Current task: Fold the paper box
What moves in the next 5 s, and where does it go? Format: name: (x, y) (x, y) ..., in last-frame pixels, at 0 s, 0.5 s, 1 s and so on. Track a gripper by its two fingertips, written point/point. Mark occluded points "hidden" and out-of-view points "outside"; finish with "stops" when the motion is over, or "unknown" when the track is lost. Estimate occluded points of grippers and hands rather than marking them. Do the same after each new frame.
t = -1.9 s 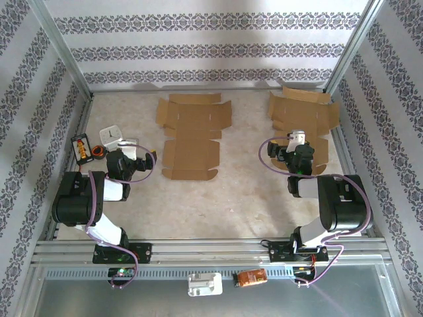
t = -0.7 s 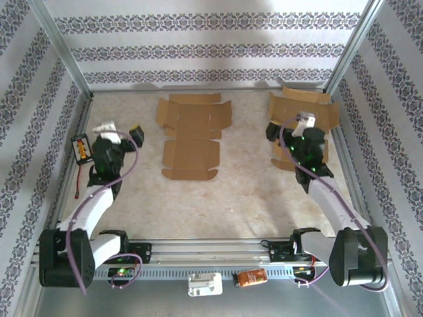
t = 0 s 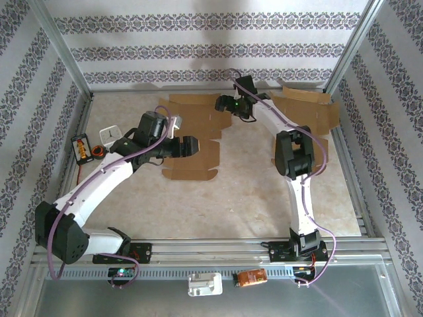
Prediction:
brown cardboard box blank: (193, 135) (192, 135) (193, 148) (197, 155) (201, 156) (206, 147) (206, 147) (209, 150) (208, 158) stops
robot's left gripper: (182, 148)/(198, 147) (163, 150)/(181, 146) (141, 133)/(154, 127) (152, 143)/(161, 139) (165, 130)/(165, 130) (174, 118)/(174, 118) (174, 116)/(174, 116) (166, 115)/(174, 120) (162, 122)/(172, 121) (183, 135)/(189, 126) (187, 119)/(191, 110)
robot's right gripper: (219, 107)/(237, 112) (221, 114)/(229, 116) (227, 120)/(227, 120) (230, 130)/(230, 130) (228, 121)/(241, 120) (218, 114)/(223, 97) (218, 113)/(220, 107) (216, 109)/(216, 109) (218, 114)/(218, 114) (218, 130)/(218, 129) (218, 124)/(218, 124)

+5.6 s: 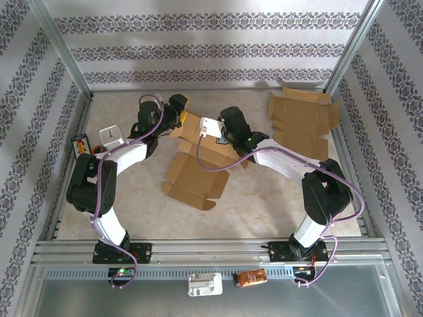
robot's left gripper: (185, 110)/(188, 99) (187, 108)/(188, 106) (190, 117)/(191, 112) (198, 121)/(200, 115) (202, 123)/(203, 117) (194, 124)/(200, 118) (174, 143)/(186, 142) (177, 149)/(189, 149) (187, 145)/(191, 145) (200, 150)/(206, 150) (170, 128)/(183, 129)
robot's right gripper: (218, 123)/(218, 123) (218, 123)/(218, 122) (219, 116)/(220, 115) stops

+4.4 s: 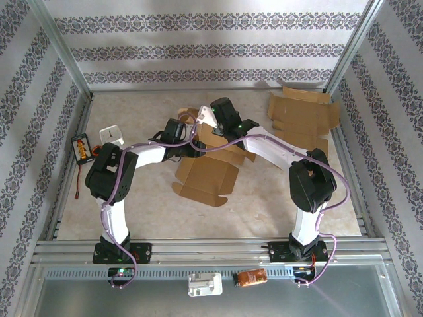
brown cardboard box blank: (211, 157) (206, 155) (210, 155) (210, 156) (216, 160) (227, 166) (236, 158) (242, 152) (239, 152) (235, 160) (231, 166)
robot's left gripper: (200, 150)/(205, 150) (178, 136)/(190, 136) (166, 120)/(179, 123) (179, 124)/(181, 125) (189, 130)/(189, 130) (196, 139)/(196, 139) (203, 130)/(203, 130) (207, 127)/(207, 127) (209, 124)/(209, 124) (211, 129)/(211, 129) (210, 142)/(210, 142)
robot's right gripper: (220, 118)/(221, 116) (220, 118)/(221, 117) (220, 116)/(220, 115) (218, 117)/(219, 116) (220, 117)/(220, 116) (215, 137)/(222, 120) (233, 96)/(248, 92) (239, 112)/(249, 115) (240, 121)/(248, 125) (237, 123)/(244, 126) (233, 134)/(240, 135)

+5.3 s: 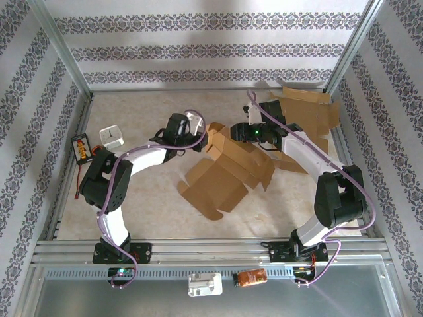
brown cardboard box blank: (228, 169) (221, 162) (222, 162) (221, 160) (219, 160) (213, 166) (209, 170) stops
robot's left gripper: (208, 138)/(208, 138) (207, 127)/(207, 127) (206, 127)/(206, 127) (208, 123)/(208, 123) (208, 124)/(208, 124) (202, 134)/(202, 134) (199, 145)/(199, 145) (201, 152)/(204, 151) (196, 156)/(206, 160) (159, 133)/(171, 137) (185, 131)/(189, 139)
robot's right gripper: (230, 134)/(238, 134) (229, 129)/(238, 130) (229, 131)/(238, 135) (235, 135)/(243, 140) (234, 139)/(240, 141) (228, 142)/(234, 143) (226, 144)/(234, 143) (223, 148)/(231, 146) stops

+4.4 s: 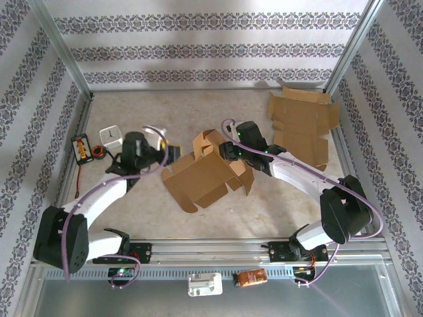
brown cardboard box blank: (208, 170) (208, 171) (207, 172) (203, 171) (197, 166) (199, 165) (200, 164) (207, 166) (208, 166) (204, 162) (210, 165)
robot's left gripper: (168, 142)/(181, 147) (180, 132)/(186, 139) (197, 140)/(199, 146) (202, 139)/(203, 147) (208, 137)/(209, 147) (209, 139)/(210, 145) (211, 140)/(211, 146) (214, 141)/(214, 149) (215, 139)/(216, 145) (218, 136)/(220, 139) (221, 136)/(221, 137)
robot's right gripper: (223, 148)/(232, 146) (221, 148)/(231, 146) (220, 149)/(229, 147) (217, 150)/(226, 149) (213, 149)/(221, 150) (214, 147)/(221, 148) (217, 146)/(224, 147) (220, 144)/(228, 145) (220, 143)/(227, 145) (220, 143)/(228, 144) (222, 140)/(230, 142)

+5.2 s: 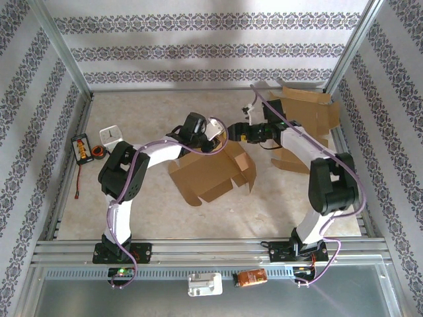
robot's left gripper: (217, 139)/(218, 141) (214, 139)/(214, 139) (219, 136)/(222, 140) (223, 133)/(223, 134) (216, 133)/(217, 134) (199, 142)/(210, 146) (177, 123)/(191, 122) (200, 126)/(212, 124) (203, 133)/(212, 130) (193, 138)/(202, 135) (192, 139)/(201, 136)
robot's right gripper: (225, 135)/(235, 137) (233, 129)/(248, 132) (223, 136)/(231, 139) (225, 134)/(232, 136) (229, 127)/(241, 131) (251, 121)/(266, 131) (245, 137)/(259, 149) (233, 139)/(248, 151) (230, 137)/(241, 147) (223, 131)/(232, 136) (221, 130)/(233, 136)

